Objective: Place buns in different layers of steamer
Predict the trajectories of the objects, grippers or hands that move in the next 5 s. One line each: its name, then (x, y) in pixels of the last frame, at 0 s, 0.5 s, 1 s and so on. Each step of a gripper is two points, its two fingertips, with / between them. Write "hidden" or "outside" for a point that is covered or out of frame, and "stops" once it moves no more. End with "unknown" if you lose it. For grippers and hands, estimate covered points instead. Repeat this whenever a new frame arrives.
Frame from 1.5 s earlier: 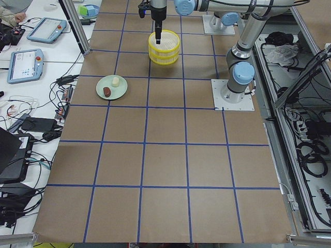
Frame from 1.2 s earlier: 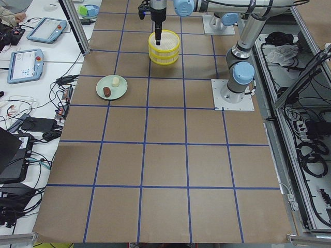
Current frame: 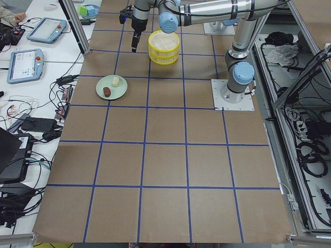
white bun: (115, 82) (115, 82) (115, 82) (115, 82) (115, 82) (115, 82) (115, 82) (116, 80) (125, 65) (133, 50) (139, 40)
yellow steamer layer: (164, 44) (164, 44) (164, 44) (164, 43) (163, 40) (162, 38) (165, 21) (169, 2) (170, 1) stops
robot's left gripper: (134, 52)/(137, 43) (118, 62)/(124, 53) (110, 72)/(117, 63) (109, 78)/(116, 69) (109, 84)/(117, 75) (110, 85)/(117, 76) (112, 86)/(118, 77) (113, 83)/(115, 80) (113, 73)/(114, 72) (125, 55)/(125, 54) (145, 41)/(144, 40)
robot's right gripper: outside (166, 4)/outside (160, 26)/(161, 19) (163, 34)/(163, 27) (164, 34)/(164, 32) (163, 30)/(163, 30) (165, 11)/(165, 10) outside outside stops

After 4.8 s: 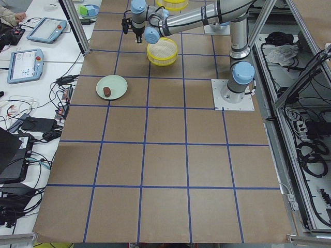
yellow steamer layer: (171, 0) (173, 0) (172, 1) (170, 2) (168, 3) (167, 15) (165, 29) (163, 42) (163, 43) stops
robot's left gripper: (138, 44)/(138, 43) (153, 41)/(153, 40) (156, 44)/(154, 39) (158, 47)/(154, 36) (147, 55)/(146, 44) (134, 69)/(137, 58) (119, 76)/(126, 67) (109, 83)/(118, 77) (103, 90)/(114, 84) (102, 91)/(113, 86) (103, 92)/(113, 87)
robot's right gripper: outside outside outside outside outside (163, 12)/(163, 11) (165, 28)/(165, 27) (164, 32)/(164, 31) (163, 33)/(163, 32) stops

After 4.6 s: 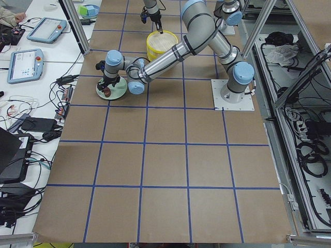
brown bun: (107, 91) (107, 90) (107, 89) (107, 88) (111, 76) (118, 63) (135, 50) (152, 38) (156, 40) (157, 44) (157, 44)
robot's left gripper: (102, 91)/(113, 86) (103, 92)/(113, 87) (104, 90)/(110, 88) (106, 87)/(107, 86) (108, 76)/(109, 75) (114, 61)/(114, 60) (130, 44)/(130, 43) (150, 36)/(149, 35) (159, 37)/(157, 35) (158, 38)/(152, 30) (149, 47)/(147, 36)
robot's right gripper: (162, 34)/(162, 33) (162, 34)/(162, 33) (162, 33)/(162, 33) (162, 34)/(161, 31) (160, 18)/(160, 10) outside outside stops

